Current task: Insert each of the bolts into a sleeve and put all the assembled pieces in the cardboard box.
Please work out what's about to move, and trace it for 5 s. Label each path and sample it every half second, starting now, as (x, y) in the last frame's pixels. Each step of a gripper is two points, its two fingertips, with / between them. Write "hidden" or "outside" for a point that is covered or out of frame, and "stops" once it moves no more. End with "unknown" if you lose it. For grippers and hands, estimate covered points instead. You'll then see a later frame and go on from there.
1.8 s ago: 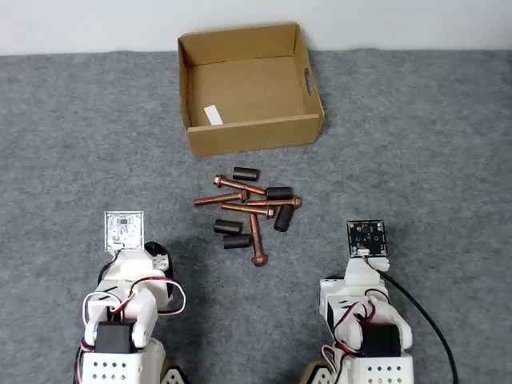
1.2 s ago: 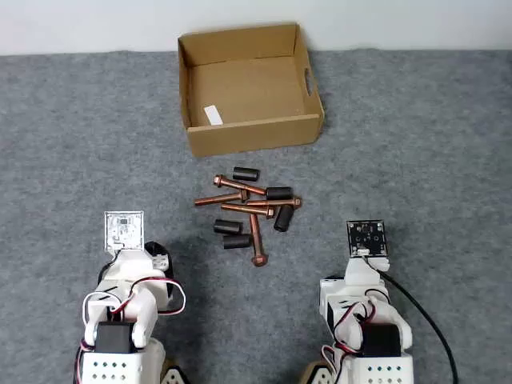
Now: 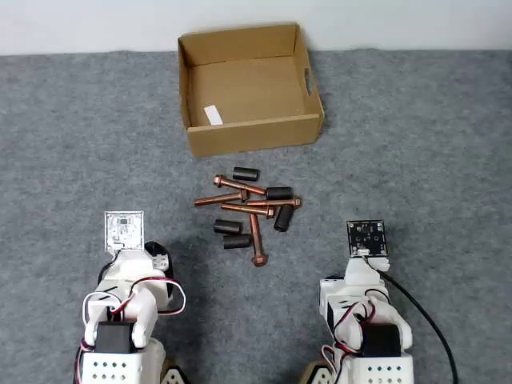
black sleeve: (284, 218) (284, 218) (284, 218) (284, 218) (284, 218) (284, 218) (285, 218) (289, 218) (295, 211) hidden hidden
right gripper: (333, 278)/(340, 278) (322, 279)/(330, 279) (326, 265)/(335, 264) (329, 250)/(341, 249) (315, 238)/(330, 236) (290, 229)/(309, 225) (271, 221)/(293, 217) (280, 219)/(299, 220) (287, 209)/(304, 213) (310, 215)/(327, 221) (345, 236)/(362, 245)

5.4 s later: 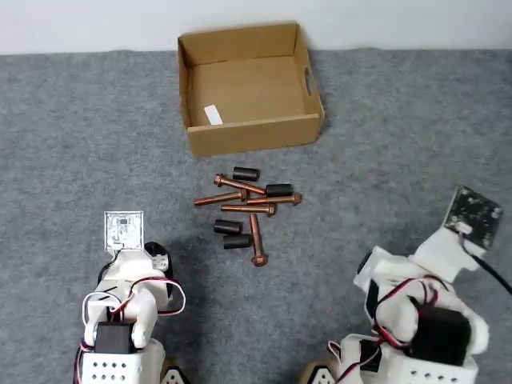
black sleeve: hidden hidden (389, 264) (389, 264) (391, 265) (392, 266) (392, 266) (392, 266) (394, 264) (386, 260) (358, 252)
copper bolt: (222, 198) (222, 198) (222, 198) (222, 198) (222, 198) (222, 198) (222, 198) (223, 200) hidden hidden (190, 219)
left gripper: (147, 245)/(153, 244) (146, 232)/(152, 231) (146, 219)/(151, 218) (169, 204)/(168, 211) (203, 191)/(196, 208) (221, 181)/(217, 199) (228, 182)/(226, 198) (229, 192)/(228, 203) (230, 186)/(232, 195) (209, 190)/(213, 199) (186, 202)/(197, 212)
right gripper: (373, 253)/(390, 264) (375, 255)/(392, 267) (376, 257)/(395, 269) (377, 258)/(396, 270) (380, 258)/(399, 271) (381, 258)/(400, 271) (381, 258)/(400, 271) (380, 259)/(400, 272) (382, 257)/(402, 270) (373, 255)/(394, 265) (345, 250)/(367, 256)

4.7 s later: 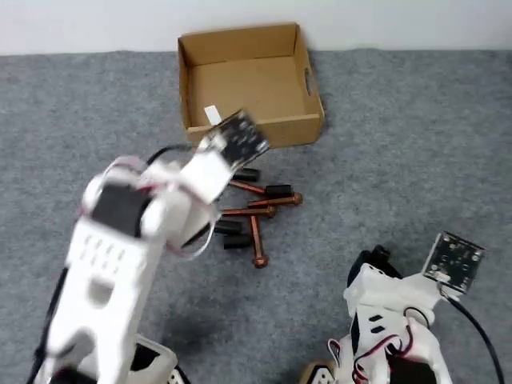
black sleeve: (379, 258) (344, 248) (308, 255) (271, 263) (259, 264) (259, 263) (260, 263) (258, 263) (258, 263) (290, 245) (299, 211)
copper bolt: hidden (190, 219) (178, 222) (204, 220) (227, 224) (233, 227) (246, 239) (252, 254) (256, 261) (290, 239) (299, 207)
left gripper: (194, 198)/(199, 206) (180, 206)/(195, 216) (167, 215)/(185, 218) (187, 213)/(207, 212) (212, 216)/(231, 218) (219, 219)/(237, 221) (230, 229)/(249, 232) (234, 242)/(255, 249) (222, 232)/(261, 256) (154, 214)/(160, 215) (149, 233)/(154, 232)
right gripper: (366, 254)/(388, 263) (331, 247)/(354, 252) (296, 258)/(318, 257) (261, 267)/(280, 259) (248, 266)/(268, 257) (247, 264)/(268, 255) (248, 265)/(268, 252) (247, 265)/(266, 251) (247, 265)/(266, 251) (278, 241)/(301, 235) (286, 209)/(309, 208)

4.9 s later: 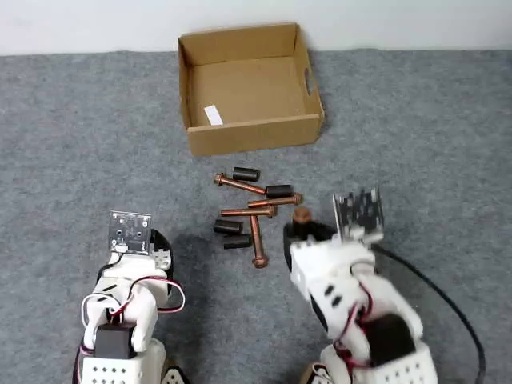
black sleeve: (302, 231) (284, 132) hidden hidden hidden hidden hidden hidden (265, 122) stops
black sleeve: (279, 191) (279, 191) (279, 191) (279, 191) (279, 191) (279, 191) (279, 191) (279, 191) (279, 191) (291, 179) (307, 164)
copper bolt: (302, 226) (284, 128) (269, 95) (264, 108) hidden hidden (264, 119) stops
right gripper: (290, 229)/(313, 228) (272, 131)/(293, 130) (259, 99)/(278, 97) (255, 113)/(274, 110) (247, 126)/(269, 120) (255, 155)/(272, 143) (269, 185)/(279, 169) (275, 199)/(282, 181) (277, 198)/(282, 184) (288, 185)/(295, 172) (302, 169)/(313, 156)

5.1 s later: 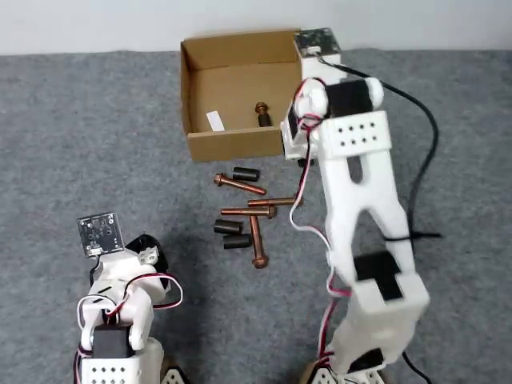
black sleeve: (310, 161) (352, 220) hidden hidden hidden (400, 257) stops
copper bolt: (276, 202) (276, 202) (276, 202) (276, 202) (276, 202) (276, 202) (276, 202) (276, 202) (276, 202) (272, 205) (264, 212)
left gripper: (143, 236)/(149, 236) (148, 236)/(154, 236) (164, 222)/(170, 222) (181, 202)/(191, 201) (197, 182)/(212, 180) (212, 168)/(230, 166) (219, 182)/(239, 175) (215, 186)/(234, 177) (216, 190)/(235, 181) (221, 192)/(239, 185) (222, 191)/(237, 185)
right gripper: (305, 166)/(316, 153) (346, 211)/(362, 222) (378, 246)/(395, 258) (382, 248)/(400, 260) (385, 250)/(404, 262) (387, 251)/(408, 264) stops

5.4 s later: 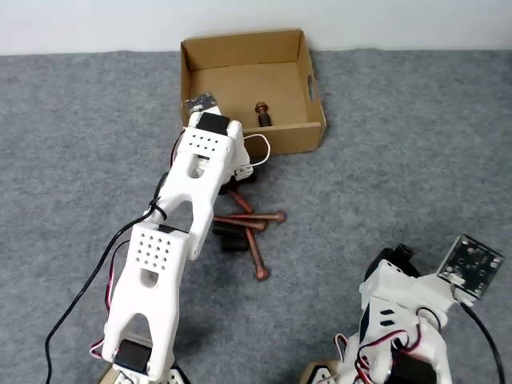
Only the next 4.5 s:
black sleeve: (401, 256) (401, 256) (376, 252) (355, 252) (327, 255) (290, 263) (268, 268) stops
black sleeve: (227, 230) (223, 243) (223, 243) (223, 243) (223, 243) (223, 243) hidden hidden hidden (223, 243)
black sleeve: (235, 244) (234, 264) (234, 264) (234, 264) (234, 264) (234, 264) (234, 264) hidden hidden hidden
copper bolt: (235, 195) (230, 192) (234, 136) (230, 175) (228, 202) (232, 211) (239, 217) (244, 227) (253, 243) (264, 263)
copper bolt: (258, 217) (248, 220) stops
copper bolt: (239, 222) (230, 230) (230, 230) (230, 230) (230, 230) (230, 230) hidden (230, 230) stops
left gripper: (223, 190)/(235, 186) (220, 179)/(232, 175) (223, 122)/(238, 119) (216, 157)/(233, 154) (212, 184)/(231, 182) (215, 198)/(235, 198) (222, 208)/(243, 208) (228, 218)/(249, 219) (236, 233)/(259, 239) (246, 250)/(271, 264)
right gripper: (388, 251)/(409, 264) (388, 251)/(409, 264) (363, 249)/(385, 258) (342, 251)/(364, 258) (315, 257)/(337, 258) (279, 268)/(299, 260) (258, 275)/(276, 260) (257, 271)/(275, 255) stops

